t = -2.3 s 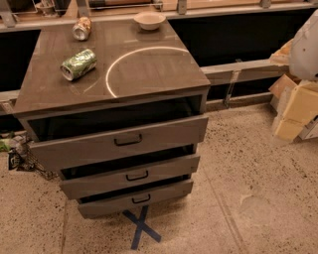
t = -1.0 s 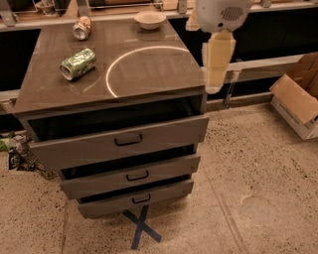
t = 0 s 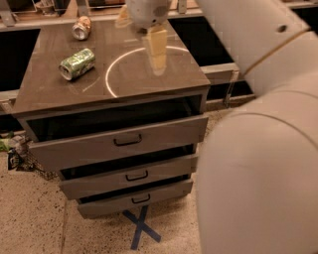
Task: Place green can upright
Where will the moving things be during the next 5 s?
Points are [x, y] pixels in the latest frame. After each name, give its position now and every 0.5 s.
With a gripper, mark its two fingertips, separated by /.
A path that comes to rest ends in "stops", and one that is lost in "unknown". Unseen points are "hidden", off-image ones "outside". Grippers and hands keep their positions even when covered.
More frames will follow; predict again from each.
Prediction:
robot gripper: [116, 26]/[159, 74] [111, 19]/[153, 72] [105, 20]/[148, 69] [97, 17]/[141, 66] [86, 24]/[130, 68] [72, 37]/[116, 74] [64, 44]/[110, 78] [61, 51]/[108, 82] [63, 57]/[111, 84] [65, 59]/[113, 85] [64, 61]/[113, 85]

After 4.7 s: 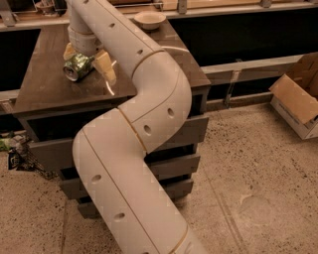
green can: [80, 65] [81, 65] [81, 65] [82, 66] [83, 66] [82, 65] [83, 65] [82, 66] [83, 66] [84, 67] [78, 71]
robot gripper: [65, 60]/[113, 85] [61, 62]/[112, 84] [53, 64]/[109, 80] [50, 69]/[109, 77] [55, 64]/[114, 73] [61, 59]/[119, 72] [63, 57]/[118, 73] [64, 58]/[114, 74] [67, 62]/[106, 74] [73, 71]/[95, 76] [67, 76]/[90, 81]

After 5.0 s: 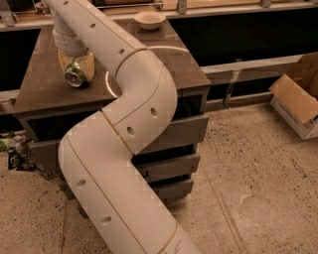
green can: [78, 71] [78, 61] [76, 32] [75, 13] [77, 12] [75, 8] hidden hidden [80, 26] [73, 30] [72, 39]
robot gripper: [67, 76]/[90, 81] [65, 65]/[88, 73] [59, 30]/[83, 48] [63, 10]/[75, 30] [65, 7]/[72, 28] [68, 1]/[68, 22] outside outside [80, 7]/[66, 34] [73, 11]/[57, 37] [76, 19]/[56, 43]

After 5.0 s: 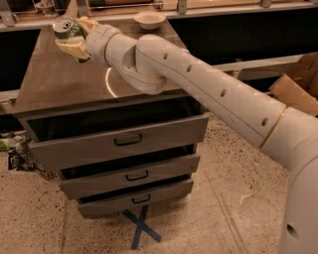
green can: [72, 39] [71, 42] [66, 53] [71, 60] [79, 63] [86, 66] [92, 65] [94, 67] [96, 70] stops
robot gripper: [76, 19]/[56, 43] [75, 23]/[53, 43] [71, 36]/[48, 51] [76, 43]/[53, 58] [83, 47]/[62, 62] [91, 49]/[70, 65] [96, 48]/[76, 64] [105, 44]/[71, 72] [114, 40]/[66, 80] [123, 42]/[74, 85] [133, 44]/[81, 90]

